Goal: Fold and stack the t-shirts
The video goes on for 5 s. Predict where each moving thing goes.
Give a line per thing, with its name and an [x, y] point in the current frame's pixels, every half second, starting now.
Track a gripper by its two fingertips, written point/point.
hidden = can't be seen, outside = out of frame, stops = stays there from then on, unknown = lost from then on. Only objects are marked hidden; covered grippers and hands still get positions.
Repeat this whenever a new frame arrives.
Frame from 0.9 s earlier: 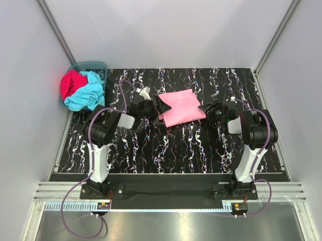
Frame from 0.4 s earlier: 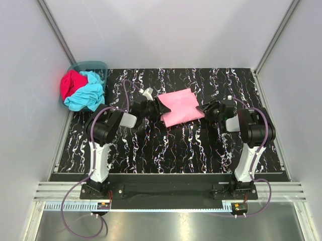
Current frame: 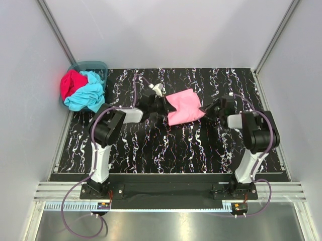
folded pink t-shirt: [184, 107] [207, 111] [223, 124] [223, 127] [223, 127] [223, 127] [223, 127] [222, 127] [223, 125] [237, 120] [245, 115]
robot's left gripper: [176, 110]/[176, 110] [200, 113]/[200, 113] [211, 127]/[212, 127] [204, 130]/[214, 131] [189, 127]/[200, 126] [177, 124]/[187, 122] [164, 135]/[174, 132] [161, 133]/[171, 132] [158, 130]/[168, 129] [155, 129]/[165, 129] [152, 130]/[163, 129]
robot's right gripper: [200, 109]/[200, 109] [223, 97]/[223, 97] [243, 117]/[244, 119] [238, 113]/[242, 123] [241, 112]/[246, 122] [246, 102]/[251, 113] [236, 122]/[241, 132] [230, 127]/[236, 137] [233, 129]/[233, 129] [247, 122]/[247, 122] [255, 121]/[255, 121]

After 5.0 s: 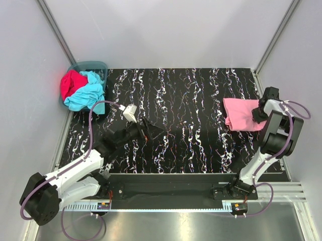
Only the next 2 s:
folded pink t-shirt: [246, 114] [246, 113] [247, 112] [250, 111] [252, 110]
robot's left gripper: [152, 130]/[163, 130] [150, 130]/[161, 130] [150, 130]/[161, 130] [145, 129]/[156, 130] [145, 131]/[156, 131]
robot's right gripper: [255, 120]/[255, 120] [255, 118]/[255, 118] [259, 111]/[260, 113] [265, 111]/[266, 113] [265, 104]/[272, 115]

